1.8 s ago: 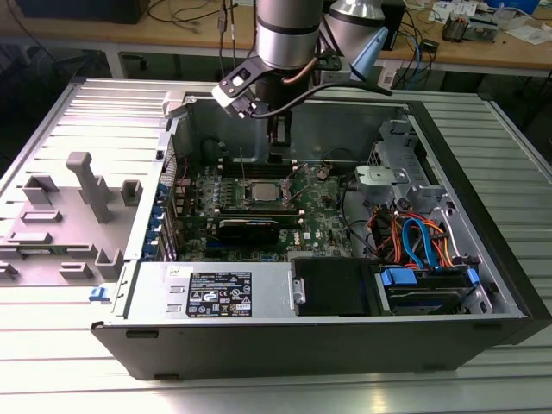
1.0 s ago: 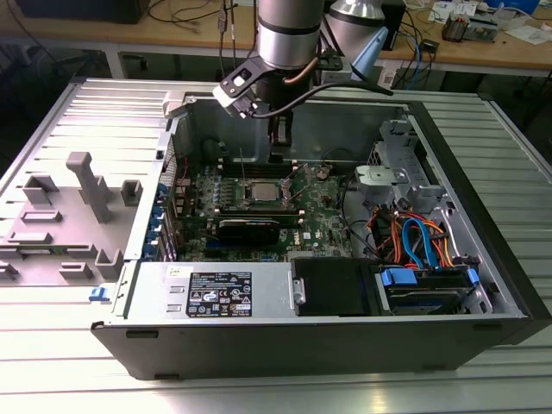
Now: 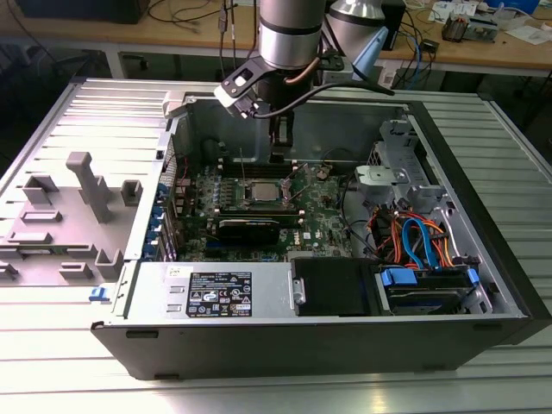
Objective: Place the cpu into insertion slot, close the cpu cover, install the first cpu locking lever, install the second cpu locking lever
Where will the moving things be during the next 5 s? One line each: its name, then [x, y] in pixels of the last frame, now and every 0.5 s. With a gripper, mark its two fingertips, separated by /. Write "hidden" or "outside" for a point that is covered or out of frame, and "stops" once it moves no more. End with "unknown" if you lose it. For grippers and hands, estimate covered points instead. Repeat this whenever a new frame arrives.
gripper: [276, 161]/[276, 161] [277, 161]/[277, 161] [279, 161]/[279, 161] [280, 161]/[280, 161] [281, 161]/[281, 161] [283, 162]/[283, 162] [289, 162]/[289, 162] [294, 162]/[294, 162] stops

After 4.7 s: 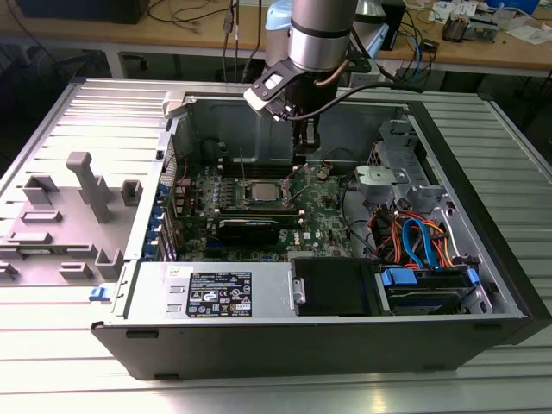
gripper: [298, 162]/[298, 162] [298, 162]/[298, 162] [300, 162]/[300, 162] [304, 162]/[304, 162] [308, 162]/[308, 162] [309, 162]/[309, 162] [311, 162]/[311, 162] [311, 162]/[311, 162] [311, 162]/[311, 162] [312, 162]/[312, 162] [316, 163]/[316, 162]

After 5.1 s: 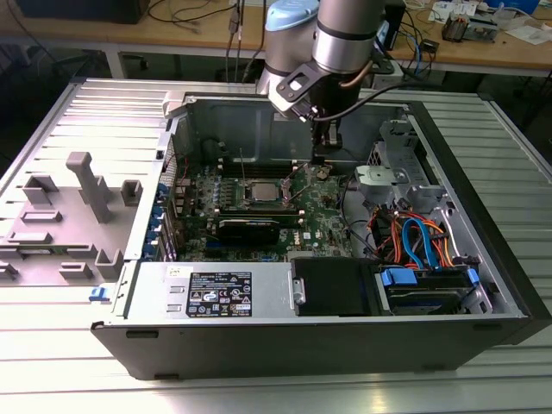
gripper: [317, 163]/[317, 162] [320, 163]/[319, 162] [322, 164]/[321, 163] [321, 169]/[321, 169] [321, 174]/[321, 174] [320, 177]/[320, 177] [317, 177]/[317, 177] [314, 177]/[314, 176] [311, 176]/[311, 176] stops

